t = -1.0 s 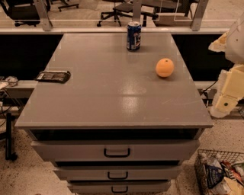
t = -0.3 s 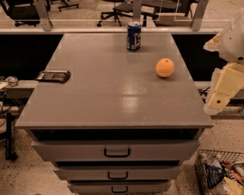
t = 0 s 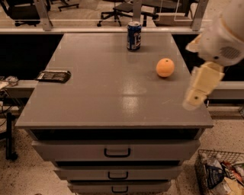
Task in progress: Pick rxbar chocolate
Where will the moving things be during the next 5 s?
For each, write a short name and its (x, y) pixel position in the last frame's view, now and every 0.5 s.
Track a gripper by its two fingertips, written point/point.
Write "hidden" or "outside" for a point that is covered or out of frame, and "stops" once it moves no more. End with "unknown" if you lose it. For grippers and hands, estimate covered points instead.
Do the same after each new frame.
robot gripper: (187, 107)/(187, 48) (135, 93)/(143, 44) (117, 89)/(127, 43) (101, 88)/(112, 46) (74, 89)/(87, 51) (55, 93)/(69, 56) (44, 94)/(60, 59) (43, 94)/(57, 63) (42, 92)/(55, 64) (42, 88)/(51, 68) (43, 84)/(46, 72)

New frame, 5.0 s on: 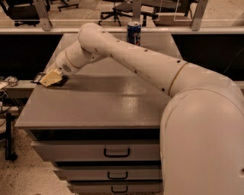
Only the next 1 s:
black rxbar chocolate bar: (50, 79) (56, 74) (72, 60)
robot gripper: (43, 84)/(46, 72) (49, 79)/(52, 67) (66, 64)/(69, 51)

